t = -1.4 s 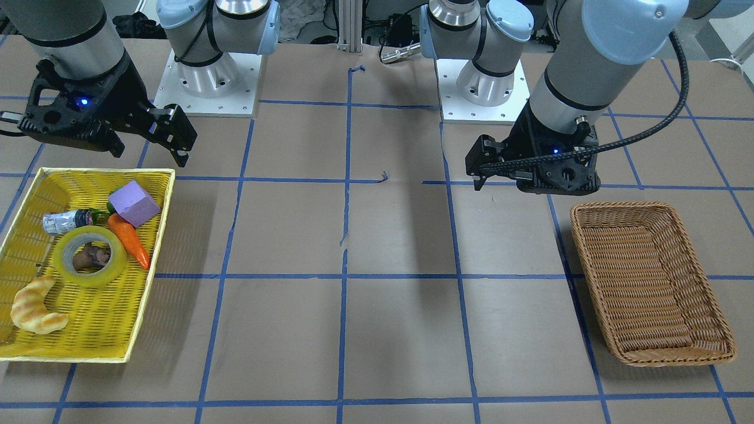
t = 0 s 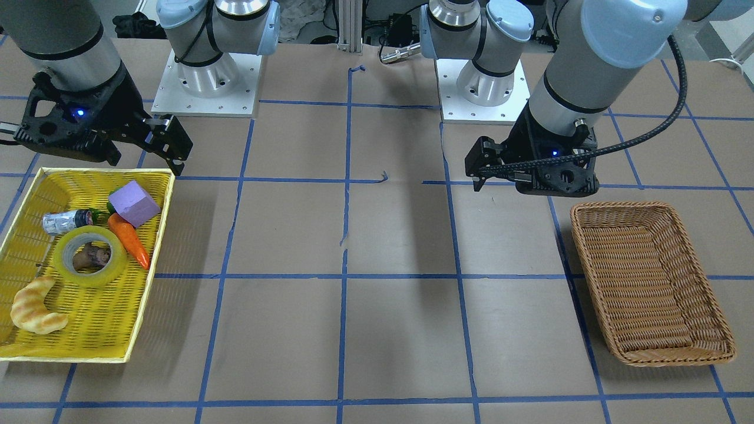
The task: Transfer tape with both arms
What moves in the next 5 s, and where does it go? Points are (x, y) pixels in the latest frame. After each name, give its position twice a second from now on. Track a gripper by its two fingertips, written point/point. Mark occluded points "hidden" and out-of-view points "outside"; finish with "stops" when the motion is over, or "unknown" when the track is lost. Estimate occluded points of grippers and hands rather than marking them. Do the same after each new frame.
yellow tape roll: (89, 256) (89, 256) (89, 256) (89, 256) (89, 256) (87, 254) (78, 247) (142, 249) (248, 252) (337, 239) (378, 231)
robot's right gripper: (178, 171)/(120, 162) (137, 192)/(79, 184) (76, 245)/(19, 244) (84, 264)/(32, 265) (103, 251)/(57, 253) (76, 254)/(55, 254) (59, 251)/(48, 251) (86, 252)/(74, 251) (238, 251)/(227, 250) (336, 233)/(326, 232) (368, 224)/(358, 223)

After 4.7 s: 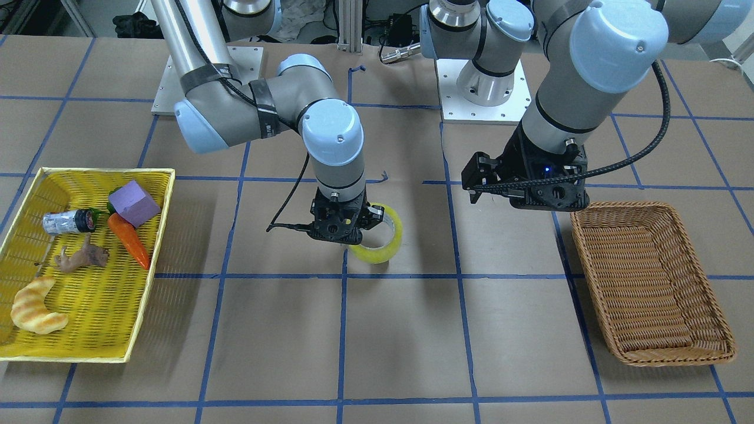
yellow tape roll: (376, 233) (380, 229) (384, 226) (385, 225) (385, 225) (385, 225) (385, 225) (412, 235) (496, 238) (588, 240) (607, 256)
robot's left gripper: (527, 202)/(475, 199) (527, 203)/(474, 200) (523, 203)/(471, 200) (470, 212)/(424, 207) (427, 222)/(387, 215) (424, 231)/(385, 224) (425, 235)/(396, 230) (431, 240)/(421, 238) (524, 251)/(513, 249) (625, 246)/(614, 243) (675, 255)/(663, 253)
robot's right gripper: (354, 230)/(344, 229) (378, 219)/(359, 216) (349, 226)/(305, 221) (250, 232)/(200, 226) (214, 210)/(161, 202) (198, 206)/(145, 196) (193, 205)/(141, 195) (192, 206)/(139, 195) (188, 206)/(135, 195) (185, 197)/(128, 188) (193, 163)/(136, 156)

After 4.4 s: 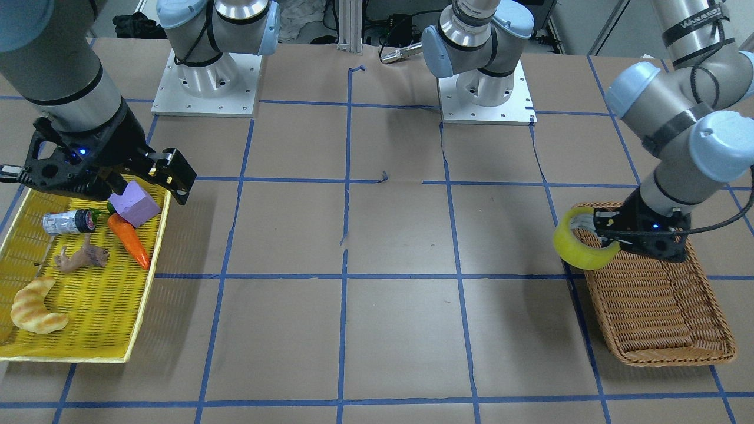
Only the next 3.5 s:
yellow tape roll: (586, 238) (605, 254) (624, 270) (633, 278) stops
robot's left gripper: (614, 246)/(603, 244) (673, 252)/(662, 249) (669, 278)/(657, 275) (699, 284)/(661, 275) (706, 269)/(651, 260) (624, 234)/(569, 231) (552, 184)/(498, 184) (536, 166)/(480, 165)
robot's right gripper: (184, 199)/(128, 190) (192, 165)/(135, 158) (197, 153)/(139, 147) stops

